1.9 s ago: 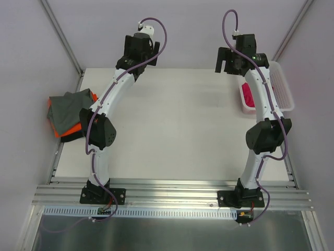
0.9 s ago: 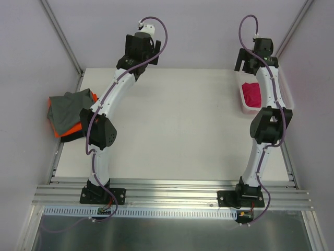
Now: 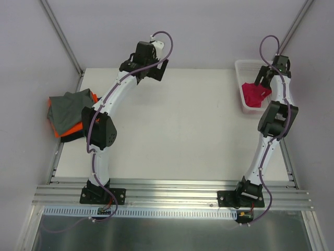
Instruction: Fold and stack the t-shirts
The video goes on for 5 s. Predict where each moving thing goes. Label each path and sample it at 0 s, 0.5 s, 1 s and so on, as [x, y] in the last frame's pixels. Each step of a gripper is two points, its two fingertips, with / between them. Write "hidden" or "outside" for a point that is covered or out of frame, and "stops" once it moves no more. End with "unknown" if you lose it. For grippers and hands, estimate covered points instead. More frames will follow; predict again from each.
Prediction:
magenta t-shirt: [255, 94] [252, 93] [251, 89] [219, 107] [198, 125] [193, 133] stops
robot's left gripper: [144, 67]/[160, 74] [160, 78]/[171, 85] [155, 76]/[169, 84] [127, 72]/[143, 70] [128, 68]/[143, 67] [121, 62]/[138, 62] [117, 59]/[135, 60] [115, 60]/[133, 61] [116, 60]/[134, 60] [116, 62]/[134, 62] [116, 63]/[134, 63]
robot's right gripper: [258, 86]/[272, 91] [248, 89]/[251, 92] [251, 85]/[252, 86] [233, 67]/[234, 67] [205, 94]/[219, 90] [190, 105]/[199, 105] [185, 100]/[193, 102] [183, 106]/[191, 109] [191, 107]/[200, 110] [185, 111]/[192, 113] [189, 112]/[189, 112]

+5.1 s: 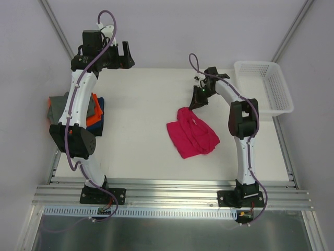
magenta t-shirt: [193, 133] [180, 111] [142, 88] [194, 97] [196, 86] [181, 101] [187, 117] [187, 117] [187, 117] [187, 117] [194, 105]
robot's left gripper: [116, 63]/[134, 63] [97, 60]/[116, 56] [86, 59]/[105, 53] [85, 56]/[105, 50] [84, 55]/[104, 49] [85, 56]/[105, 50] [86, 57]/[105, 51] [90, 60]/[110, 54] [93, 63]/[112, 58] [96, 63]/[115, 58] [121, 85]/[137, 82]
robot's right gripper: [190, 109]/[190, 109] [174, 72]/[174, 72] [163, 54]/[163, 54] [199, 36]/[199, 36] [152, 52]/[152, 52] [202, 49]/[202, 49] [193, 82]/[205, 81] [190, 99]/[199, 99] [200, 100]/[207, 98] [204, 101]/[204, 101] [217, 65]/[217, 65]

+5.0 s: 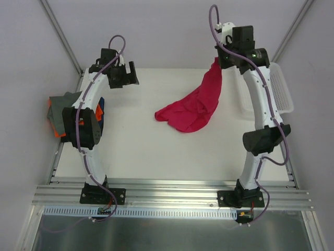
magenta t-shirt: [194, 104] [194, 109] [194, 122] [194, 122] [194, 122] [193, 121] stops
robot's left gripper: [123, 86]/[138, 83] [130, 83]/[145, 80] [126, 82]/[142, 78] [119, 78]/[135, 75] [101, 72]/[118, 67] [99, 74]/[117, 68] [99, 74]/[117, 68] [104, 75]/[121, 69] [108, 76]/[124, 70] [101, 71]/[119, 65] [101, 71]/[119, 66]
robot's right gripper: [219, 63]/[219, 63] [205, 83]/[213, 79] [198, 102]/[206, 101] [178, 119]/[184, 116] [179, 130]/[184, 126] [173, 120]/[179, 116] [173, 119]/[177, 117] [185, 108]/[185, 107] [178, 102]/[185, 96] [174, 123]/[178, 120] [172, 120]/[176, 117]

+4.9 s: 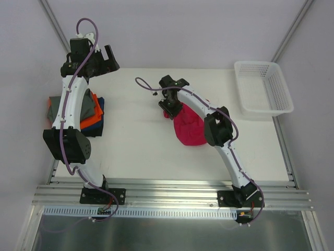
magenta t-shirt: [192, 120] [192, 120] [193, 119] [195, 108] [199, 101] [204, 91] [189, 82] [190, 87] [201, 100] [188, 89] [149, 90]
robot's left gripper: [101, 71]/[119, 66] [101, 71]/[119, 66] [103, 72]/[121, 67] [123, 79]/[137, 75] [162, 91]/[176, 95] [133, 81]/[149, 81] [132, 90]/[147, 91] [133, 88]/[149, 89] [154, 104]/[168, 105] [122, 76]/[138, 74] [104, 73]/[121, 69]
robot's right gripper: [172, 119]/[175, 116] [175, 117]/[176, 116] [180, 110]/[180, 110] [204, 77]/[204, 77] [230, 58]/[230, 58] [210, 23]/[210, 23] [185, 17]/[185, 17] [247, 37]/[247, 37] [233, 62]/[233, 62] [180, 41]/[180, 41] [156, 23]/[156, 23]

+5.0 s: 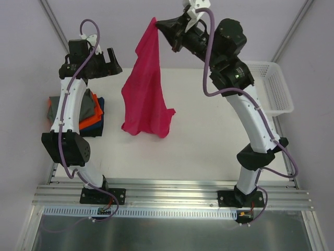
magenta t-shirt: [146, 90] [195, 100] [208, 98] [168, 100] [141, 113] [153, 140] [177, 129] [182, 126] [187, 124] stops
robot's left gripper: [104, 73]/[121, 69] [106, 75]/[123, 71] [104, 73]/[121, 69] [81, 75]/[100, 68] [95, 74]/[112, 69] [106, 87]/[122, 82] [115, 102]/[129, 96] [130, 118]/[142, 112] [144, 127]/[155, 131] [144, 121]/[152, 133] [153, 119]/[158, 132]
robot's right gripper: [156, 23]/[156, 23] [231, 33]/[231, 33] [195, 51]/[195, 51] [129, 64]/[129, 64] [204, 54]/[204, 54] [200, 95]/[200, 95] [235, 78]/[235, 78] [224, 82]/[224, 82] [221, 82]/[221, 82] [223, 78]/[223, 78] [225, 78]/[225, 78]

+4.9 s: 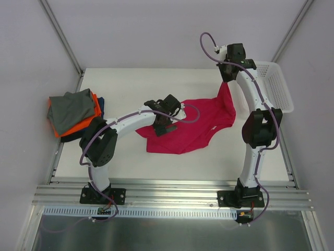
robot's left gripper: [153, 119]/[158, 132] [163, 126]/[167, 140] [174, 139]/[177, 153] [177, 148]/[180, 159] [178, 144]/[179, 148] [175, 137]/[175, 137] [157, 92]/[168, 106] [162, 101]/[168, 109] [158, 110]/[162, 115] stops
robot's right gripper: [226, 79]/[226, 79] [225, 78]/[225, 78] [225, 78]/[225, 78] [224, 78]/[224, 78] [223, 78]/[223, 78] [223, 77]/[223, 77] [220, 77]/[220, 77] stops

